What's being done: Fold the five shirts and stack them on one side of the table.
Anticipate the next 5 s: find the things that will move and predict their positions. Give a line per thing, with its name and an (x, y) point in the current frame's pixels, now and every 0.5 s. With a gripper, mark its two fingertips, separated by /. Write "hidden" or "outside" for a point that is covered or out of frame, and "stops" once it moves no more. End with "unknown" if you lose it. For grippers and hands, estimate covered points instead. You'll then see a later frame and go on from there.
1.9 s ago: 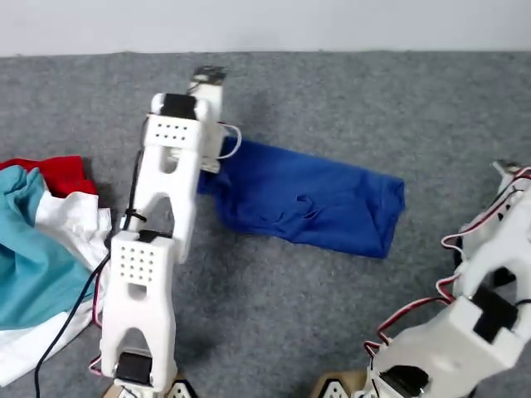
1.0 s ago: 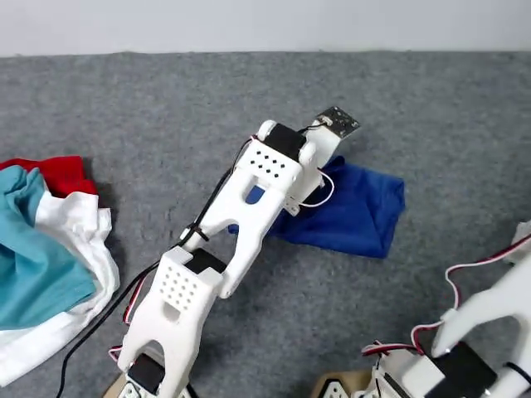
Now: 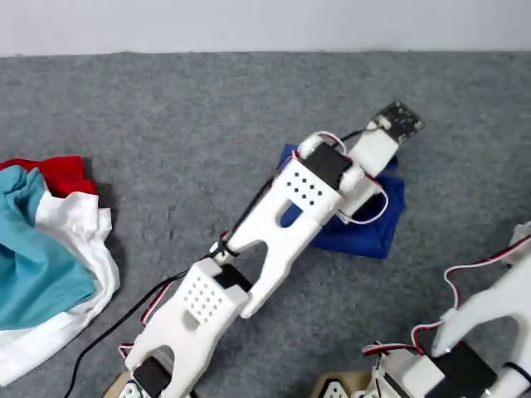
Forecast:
blue shirt: (339, 200) (340, 202) (340, 203) (342, 204) (347, 211) (347, 211) (346, 207) (345, 204) (344, 201) (357, 180) (422, 191)
left gripper: (365, 192)/(360, 187) (386, 215)/(382, 210) (387, 221)/(381, 214) (397, 226)/(383, 211) (397, 201)/(387, 192) (312, 192)/(306, 188) (311, 192)/(305, 188) (310, 191)/(304, 187) (309, 191)/(303, 187) (302, 134)/(297, 129) (290, 119)/(288, 113)
right gripper: (516, 278)/(526, 284) (516, 278)/(526, 284) (516, 278)/(526, 284) (491, 261)/(503, 267) (491, 261)/(503, 267) (415, 206)/(440, 206) (400, 206)/(420, 205) (386, 206)/(399, 205) (372, 206)/(379, 204) (393, 186)/(400, 186) (452, 206)/(458, 209)

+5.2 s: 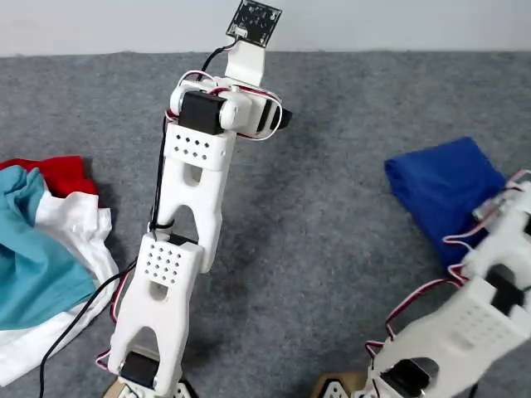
blue shirt: (460, 206) (484, 240) (485, 245) (485, 250) (485, 250) (485, 250) (485, 251) (483, 253) stops
left gripper: (290, 119)/(288, 113) (290, 119)/(288, 113) (290, 119)/(288, 113) (290, 119)/(288, 113) (290, 119)/(288, 113) (290, 119)/(288, 113) (290, 119)/(288, 113) (290, 119)/(288, 113) (290, 119)/(288, 113) (239, 138)/(217, 135) (176, 162)/(128, 162)
right gripper: (488, 226)/(493, 231) (508, 264)/(513, 269) (512, 267)/(517, 272) (516, 269)/(522, 275) outside outside (495, 257)/(506, 263) (492, 264)/(503, 269) (489, 271)/(500, 276) (442, 279)/(452, 281) (384, 287)/(394, 286)

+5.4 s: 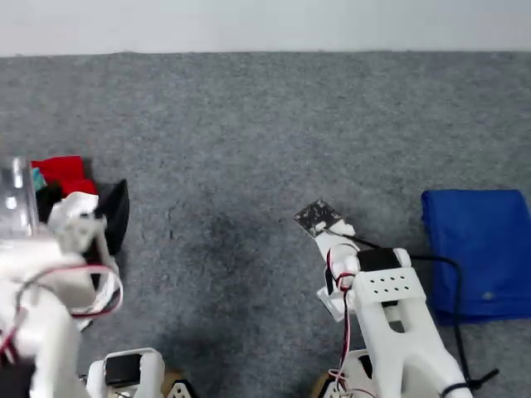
teal shirt: (32, 260) (32, 260) (32, 260) (32, 260) (34, 257) (125, 205) (229, 158) (219, 201) (268, 247) (288, 265) (282, 265)
left gripper: (124, 181)/(56, 184) (74, 208)/(31, 197) (23, 235)/(5, 209) (17, 240)/(2, 220) (23, 227)/(12, 218) (109, 176)/(103, 171) (217, 145)/(210, 140) (239, 200)/(233, 194) (262, 248)/(255, 242) (259, 267)/(253, 261) (242, 267)/(236, 261)
right gripper: (339, 294)/(347, 289) (338, 297)/(346, 292) (337, 300)/(345, 295) (337, 300)/(345, 296) (337, 300)/(345, 296) (348, 299)/(357, 296) (366, 297)/(376, 295) (384, 290)/(397, 289) (388, 285)/(403, 285) (371, 274)/(391, 271) (347, 261)/(370, 254)

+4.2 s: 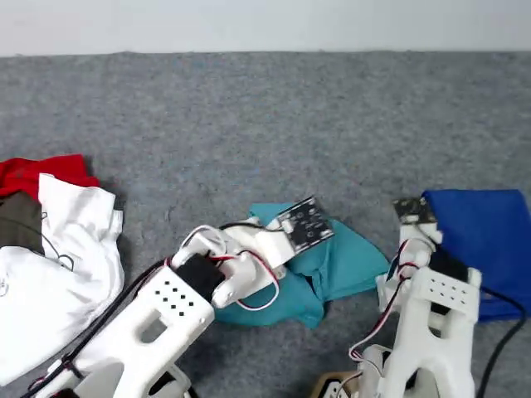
teal shirt: (292, 265) (285, 265) (282, 265) (282, 264) (282, 261) (282, 260) (282, 261) (282, 261) (282, 262) (283, 257) (283, 253)
left gripper: (270, 267)/(265, 261) (251, 266)/(245, 261) (240, 269)/(234, 263) (238, 270)/(232, 265) (238, 270)/(232, 265) (238, 270)/(232, 265) (238, 270)/(232, 265) (238, 270)/(232, 265) (238, 270)/(232, 265) (238, 270)/(232, 265) (235, 261)/(229, 256)
right gripper: (388, 284)/(405, 284) (360, 268)/(381, 263) (343, 260)/(367, 252) (346, 253)/(360, 247) (352, 240)/(360, 236) (354, 234)/(361, 231) (350, 240)/(365, 233) (346, 247)/(364, 239) (352, 246)/(359, 243) (361, 229)/(368, 226) (390, 216)/(397, 213)

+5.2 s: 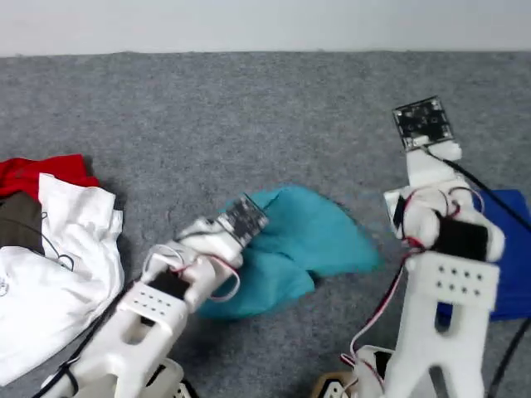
teal shirt: (282, 251) (197, 164) (214, 162) (230, 197) (265, 254) (264, 254) (263, 249) (258, 220) (290, 217) (311, 233) (314, 237)
left gripper: (232, 255)/(227, 250) (189, 177)/(183, 172) (232, 172)/(225, 166) (239, 187)/(220, 171) (248, 218)/(215, 191) (225, 224)/(204, 208) (213, 228)/(197, 215) (213, 228)/(197, 215) (213, 233)/(197, 219) stops
right gripper: (407, 211)/(414, 209) (388, 209)/(396, 206) (374, 217)/(382, 214) (382, 217)/(392, 214) (363, 216)/(377, 211) (311, 205)/(326, 197) (287, 201)/(296, 196) (286, 147)/(293, 143) (354, 143)/(362, 142) (386, 211)/(394, 211) (378, 202)/(399, 202)

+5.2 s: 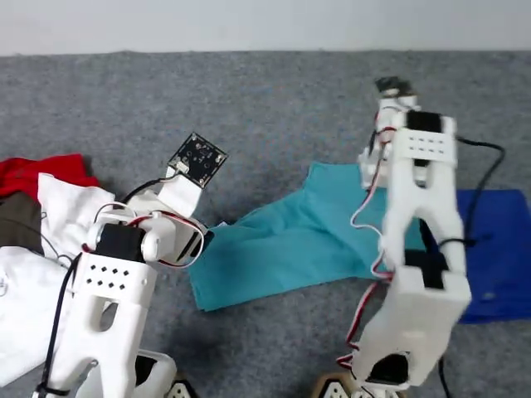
teal shirt: (314, 237) (314, 237) (320, 224) (328, 201) (328, 188) (325, 188) (325, 190) (329, 190) (332, 193) (332, 199) (332, 205)
left gripper: (212, 235)/(197, 221) (214, 240)/(198, 226) (214, 240)/(198, 226) (214, 240)/(198, 226) (217, 229)/(200, 217) (225, 213)/(205, 205) (237, 208)/(213, 199) (249, 230)/(228, 219) (260, 249)/(239, 235) (263, 262)/(239, 243) (267, 274)/(240, 251)
right gripper: (370, 187)/(393, 187) (361, 196)/(383, 194) (374, 156)/(388, 155) (388, 114)/(396, 114) (387, 114)/(395, 113) (381, 125)/(390, 123) (380, 127)/(388, 125) (379, 128)/(387, 126) (378, 132)/(386, 130) (376, 140)/(384, 138) (374, 148)/(382, 146)

